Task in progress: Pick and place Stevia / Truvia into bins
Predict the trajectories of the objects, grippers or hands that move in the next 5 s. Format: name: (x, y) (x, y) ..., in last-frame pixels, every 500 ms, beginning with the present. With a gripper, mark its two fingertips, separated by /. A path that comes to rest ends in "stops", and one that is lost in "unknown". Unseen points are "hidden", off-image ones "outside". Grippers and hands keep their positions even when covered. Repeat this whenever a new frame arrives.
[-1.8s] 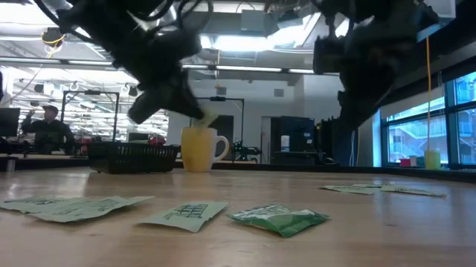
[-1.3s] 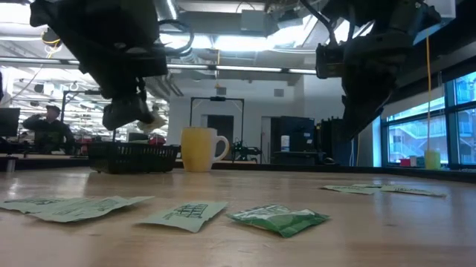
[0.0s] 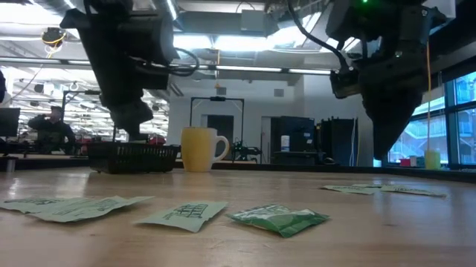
light green Stevia packet: (370, 186) (369, 186) (368, 185) (350, 168) (294, 94) (271, 20) (262, 33) (254, 46) (228, 91) (176, 125) (135, 124)
robot's left gripper: (135, 133)/(136, 136) (140, 134)/(141, 137) (140, 134)/(141, 137) (181, 129)/(182, 131) (230, 89)/(226, 88) (237, 53)/(225, 50) (240, 33)/(228, 29) (237, 28)/(236, 27) (217, 80)/(217, 80) (167, 112)/(167, 112) (130, 119)/(130, 119)
robot's right gripper: (379, 158)/(379, 159) (375, 191)/(375, 190) (369, 189)/(369, 188) (343, 172)/(343, 172) (288, 92)/(287, 93) (267, 10)/(266, 12) (250, 31)/(249, 32) (250, 32)/(250, 33) (286, 96)/(281, 105) (339, 157)/(336, 162) (352, 160)/(348, 164)

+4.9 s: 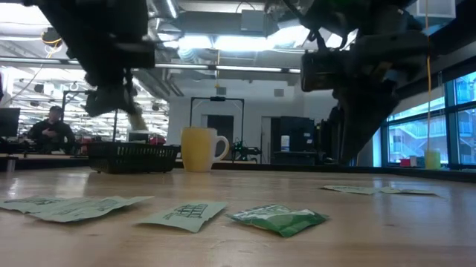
light green Stevia packet: (137, 122) (128, 131) (125, 136) (127, 134) hidden hidden hidden hidden hidden hidden hidden
light green Stevia packet: (408, 191) (408, 191) (408, 191) (405, 190) (368, 161) (320, 121) (280, 73) (247, 37) (239, 31) (231, 40) (190, 80)
robot's left gripper: (135, 112)/(135, 112) (118, 132)/(118, 133) (120, 133)/(120, 137) (122, 133)/(122, 137) (137, 120)/(138, 125) (159, 117)/(159, 121) (219, 55)/(212, 59) (226, 26)/(215, 27) (227, 24)/(219, 25) (224, 23)/(224, 23) (185, 93)/(185, 93)
robot's right gripper: (347, 159)/(343, 163) (389, 174)/(383, 173) (407, 191)/(401, 188) (405, 192)/(405, 192) (369, 161)/(369, 161) (312, 118)/(312, 118) (267, 33)/(267, 34) (242, 35)/(242, 35) (233, 31)/(233, 31) (234, 34)/(234, 35) (284, 104)/(281, 109)

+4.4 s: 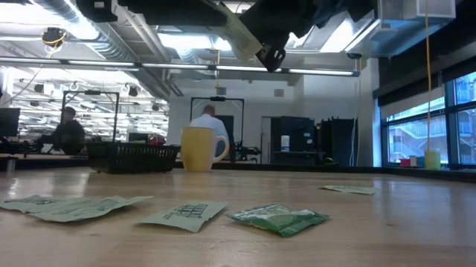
light green Stevia packet: (239, 32) (198, 72) (158, 112) hidden hidden hidden hidden hidden hidden hidden hidden
light green Stevia packet: (350, 190) (350, 190) (350, 190) (350, 190) (350, 190) (346, 187) (337, 179) (313, 154) (285, 90) (258, 25) (235, 22)
robot's left gripper: (224, 22)/(224, 22) (196, 86)/(196, 86) (150, 113)/(150, 113) (137, 126)/(137, 126) (132, 135)/(132, 136) (136, 136)/(135, 139) (136, 136)/(136, 139) (141, 128)/(141, 133) (173, 107)/(172, 110) (221, 42)/(211, 40) (228, 25)/(217, 22)
robot's right gripper: (232, 32)/(232, 32) (271, 93)/(268, 99) (316, 125)/(314, 130) (358, 166)/(355, 167) (369, 174)/(364, 175) (372, 202)/(368, 200) (364, 197)/(364, 197) (324, 159)/(324, 159) (312, 117)/(312, 117) (271, 18)/(271, 18) (260, 20)/(260, 20)

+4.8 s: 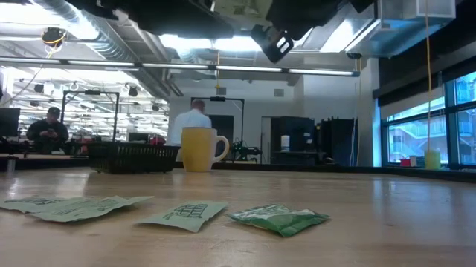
light green Stevia packet: (244, 7) (223, 45) (202, 82) (171, 113) (138, 129) (130, 138) (129, 139) hidden hidden hidden hidden
dark green Truvia packet: (278, 220) (278, 220) (278, 220) (278, 220) (278, 220) (278, 220) (278, 220) (276, 218) (272, 213) (271, 203) (281, 193)
robot's left gripper: (231, 35)/(221, 33) (231, 6)/(221, 1) (220, 25)/(219, 25) (154, 112)/(154, 113) (130, 129)/(129, 129) (130, 130)/(129, 134) (129, 132)/(128, 136) stops
robot's right gripper: (265, 15)/(265, 15) (260, 21)/(260, 21) (263, 20)/(255, 30) (274, 42)/(261, 57) (286, 103)/(270, 113) (303, 185)/(285, 187) (285, 169)/(264, 170) (293, 202)/(273, 198) (290, 227)/(278, 223) (283, 233)/(282, 233) (283, 180)/(283, 180)

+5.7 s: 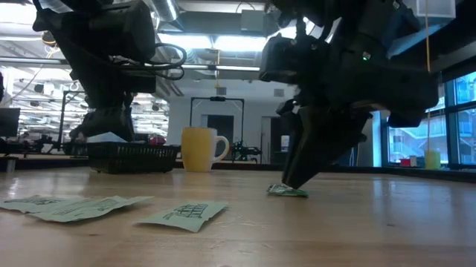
dark green Truvia packet: (287, 191) (286, 188) (297, 178) (286, 109) hidden hidden hidden hidden (219, 36) (193, 87) (149, 120)
robot's left gripper: (132, 134)/(131, 139) (132, 134)/(131, 139) (137, 129)/(136, 134) (157, 119)/(154, 127) (220, 49)/(211, 52) outside/(219, 5) outside outside (226, 4)/(226, 5) (185, 102)/(184, 102) (145, 116)/(145, 117)
robot's right gripper: (292, 185)/(287, 182) (294, 203)/(291, 200) (300, 181)/(299, 181) (296, 112)/(296, 112) outside outside outside outside outside/(245, 1) (258, 6)/(239, 24) (235, 59)/(216, 73)

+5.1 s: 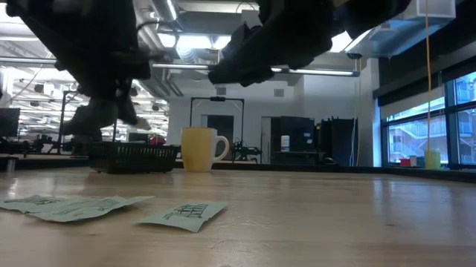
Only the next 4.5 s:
light green Stevia packet: (184, 215) (184, 215) (184, 215) (172, 208) (171, 184) (203, 108) (195, 49) (192, 47) (184, 53) (158, 91)
robot's left gripper: (137, 120)/(137, 121) (126, 135)/(126, 135) (124, 140)/(124, 142) (130, 131)/(130, 135) (139, 119)/(138, 122) (181, 82)/(176, 86) (188, 63)/(179, 69) (186, 32)/(177, 40) (177, 27)/(175, 28) (166, 61)/(166, 61)
robot's right gripper: (232, 64)/(214, 77) (232, 126)/(211, 132) (231, 145)/(210, 147) (216, 208)/(198, 202) (208, 211)/(204, 209) (234, 115)/(232, 116) (218, 60)/(217, 62) (211, 54)/(210, 56) (210, 57)/(209, 60) (212, 75)/(208, 85)

